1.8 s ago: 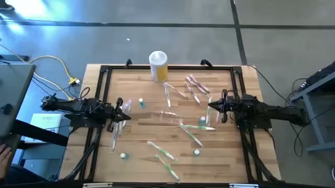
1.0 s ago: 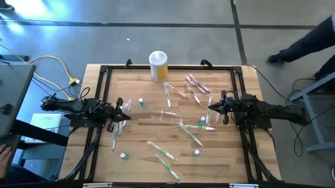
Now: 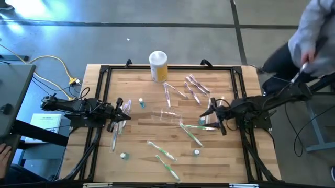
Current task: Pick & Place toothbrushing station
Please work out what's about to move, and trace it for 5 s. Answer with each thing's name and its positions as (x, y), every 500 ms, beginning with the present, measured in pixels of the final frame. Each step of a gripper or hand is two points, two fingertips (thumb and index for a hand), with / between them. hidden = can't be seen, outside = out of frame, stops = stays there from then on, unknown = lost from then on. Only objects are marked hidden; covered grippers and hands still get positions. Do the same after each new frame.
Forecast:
small teal mouthwash bottle: (202, 121) (202, 121) hidden hidden hidden hidden hidden hidden hidden (180, 112) hidden
robot's right gripper: (201, 126)/(199, 118) (202, 117)/(204, 111) (201, 121)/(203, 115) (199, 119)/(203, 113) (200, 121)/(204, 116) (200, 122)/(203, 116) (201, 122)/(203, 117) (202, 120)/(203, 118) (201, 119)/(202, 116) (179, 114)/(179, 111) (167, 112)/(167, 109)

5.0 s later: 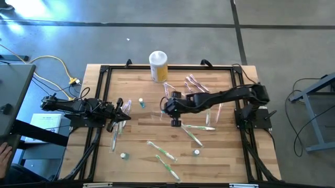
clear plastic toothbrush holder: (166, 115) (166, 115) (168, 116) (169, 116) (170, 117) (170, 117) (171, 117) (171, 118) stops
robot's right gripper: (167, 112)/(167, 109) (170, 114)/(170, 111) (172, 118)/(172, 115) (174, 121)/(174, 118) (173, 119)/(173, 116) (172, 121)/(172, 118) (172, 122)/(172, 119) (172, 122)/(172, 119) (172, 124)/(172, 121) (172, 121)/(172, 118) (172, 121)/(172, 118)

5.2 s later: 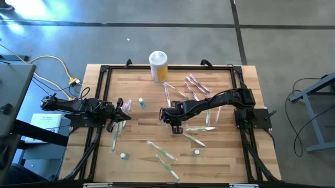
robot's right gripper: (172, 121)/(172, 118) (172, 121)/(172, 118) (175, 117)/(175, 114) (174, 119)/(175, 113) (174, 117)/(175, 112) (176, 117)/(176, 112) (191, 123)/(192, 117) (208, 114)/(210, 108) (214, 108)/(218, 103) (211, 100)/(216, 99) (208, 103)/(213, 101)

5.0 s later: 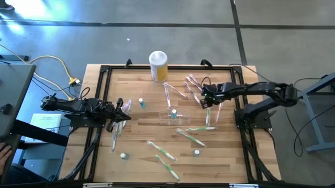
wrapped green toothbrush: (208, 112) (209, 112) (211, 111) (207, 109) (197, 107) (192, 110) (185, 109) (183, 108) (182, 110) stops
wrapped pink toothbrush: (219, 110) (219, 110) (224, 109) (227, 107) (226, 105) stops
hand on the left: (1, 146)/(4, 143) (1, 146)/(4, 143) (1, 146)/(4, 143) (1, 145)/(5, 143) (1, 145)/(5, 142) (0, 145)/(4, 142) (0, 144)/(4, 142) (0, 145)/(4, 142) (0, 154)/(4, 151) outside outside
robot's right gripper: (208, 103)/(213, 101) (207, 106)/(211, 104) (208, 105)/(208, 105) (206, 104)/(206, 104) (196, 102)/(196, 102) (190, 113)/(190, 113) (185, 105)/(185, 105) (182, 104)/(182, 104) (182, 106)/(182, 105) (181, 107)/(183, 102) (183, 111)/(184, 104)

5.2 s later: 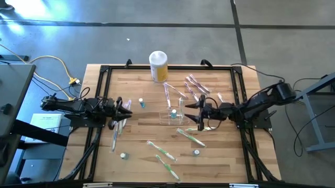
wrapped purple toothbrush: (126, 113) (126, 113) (126, 113) (126, 113) (126, 113) (126, 113) (127, 113) (128, 113) (133, 114) (147, 121) (161, 128)
wrapped blue-gray toothbrush: (115, 137) (115, 137) (115, 137) (115, 137) (115, 137) (115, 137) (111, 136) (105, 134) stops
robot's left gripper: (132, 114)/(132, 117) (133, 112)/(132, 118) (131, 107)/(133, 112) (128, 110)/(131, 114) (127, 110)/(130, 114) (123, 112)/(127, 116) (126, 115)/(127, 116) (129, 114)/(129, 114) (130, 116)/(130, 116) (134, 123)/(134, 123) (154, 132)/(154, 132)
robot's right gripper: (185, 115)/(185, 108) (189, 126)/(188, 118) (189, 129)/(189, 121) stops

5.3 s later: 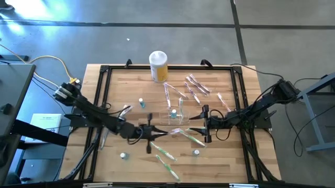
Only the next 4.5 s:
wrapped purple toothbrush: (170, 133) (180, 124) (186, 125) (186, 126) (186, 128) (185, 127) (189, 121) (188, 115) (187, 110) (185, 111)
robot's left gripper: (169, 133)/(169, 133) (179, 127)/(179, 127) (184, 127)/(184, 127) (184, 127)/(184, 127) (183, 131)/(183, 133) (182, 127)/(182, 132) (170, 114)/(172, 119) (154, 106)/(156, 111) (146, 103)/(148, 108) (146, 105)/(149, 109)
robot's right gripper: (190, 128)/(189, 120) (189, 128)/(188, 119) (188, 128)/(187, 120) (187, 125)/(187, 125) (187, 126)/(187, 126) (187, 126)/(187, 125) (192, 119)/(192, 119) (192, 107)/(192, 107) (188, 106)/(188, 106) (184, 108)/(184, 107)

